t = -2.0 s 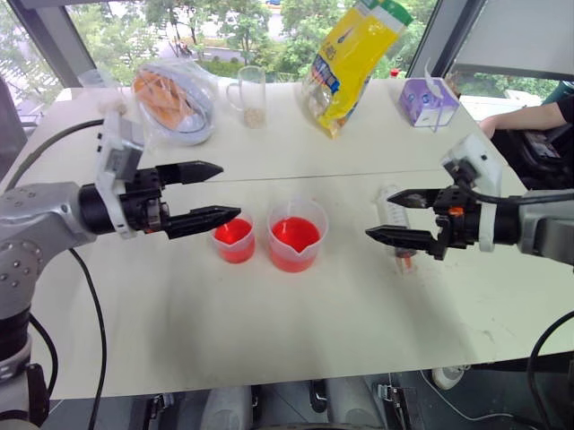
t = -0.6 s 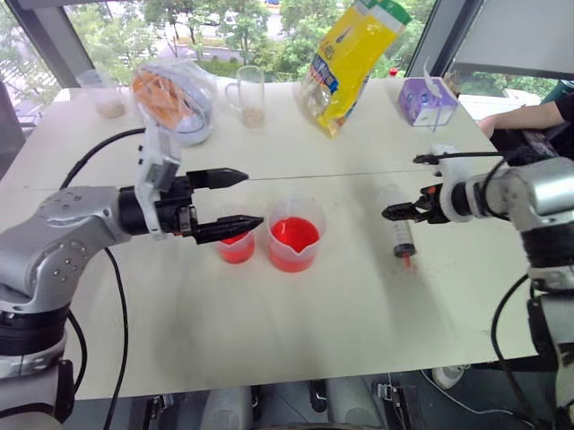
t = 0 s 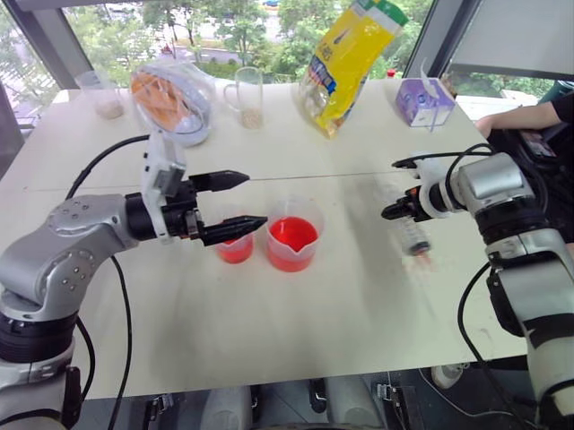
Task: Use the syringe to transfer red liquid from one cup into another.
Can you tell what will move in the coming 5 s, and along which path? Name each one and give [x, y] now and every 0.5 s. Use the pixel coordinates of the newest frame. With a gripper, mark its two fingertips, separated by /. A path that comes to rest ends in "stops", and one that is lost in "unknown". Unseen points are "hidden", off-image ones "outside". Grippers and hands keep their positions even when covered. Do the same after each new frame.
clear plastic syringe: [404, 217] [387, 188] [315, 134] [299, 187] [296, 201] [295, 203] [294, 203] [293, 198] [291, 197] [289, 195] [285, 187]
left gripper: [268, 219]/[250, 177] [263, 209]/[246, 167] [255, 175]/[238, 133] [263, 175]/[247, 133] [289, 178]/[273, 138] [296, 179]/[283, 150] [292, 171]/[289, 164] [291, 160]/[287, 153] [289, 158]/[284, 151] [287, 157]/[282, 150] [263, 162]/[250, 137]
right gripper: [381, 214]/[391, 207] [363, 177]/[376, 173] [293, 128]/[321, 117] [279, 181]/[305, 167] [275, 199]/[300, 181] [274, 201]/[299, 183] [272, 202]/[297, 184] [273, 199]/[298, 180] [272, 202]/[297, 184] [270, 203]/[295, 184] [266, 197]/[291, 177]

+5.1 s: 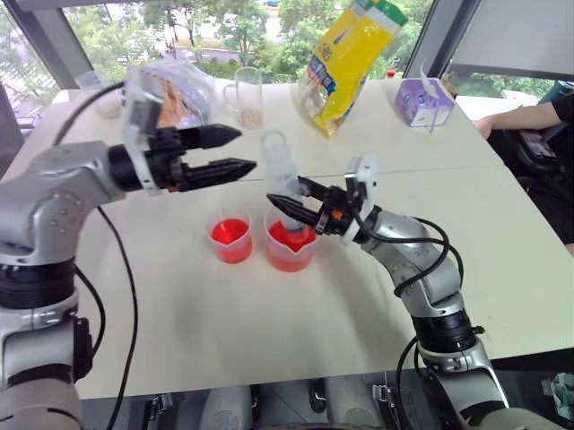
clear plastic syringe: [284, 185] [262, 178] [233, 173] [215, 170] [212, 166] [211, 163] [212, 162] [226, 133] [278, 108] [377, 177] [382, 227]
left gripper: [257, 164]/[242, 133] [232, 144]/[214, 113] [220, 132]/[200, 101] [210, 119]/[191, 94] [202, 113]/[193, 101] [201, 112]/[196, 104] [208, 119]/[200, 106] [207, 131]/[186, 104] [201, 148]/[178, 114] [233, 189]/[214, 151] [243, 206]/[225, 165]
right gripper: [265, 195]/[291, 176] [242, 186]/[268, 166] [212, 180]/[239, 159] [194, 176]/[221, 154] [192, 177]/[219, 155] [188, 171]/[216, 149] [185, 162]/[215, 140] [199, 122]/[229, 105] [255, 87]/[281, 77] [356, 162]/[371, 156] [363, 209]/[374, 203]

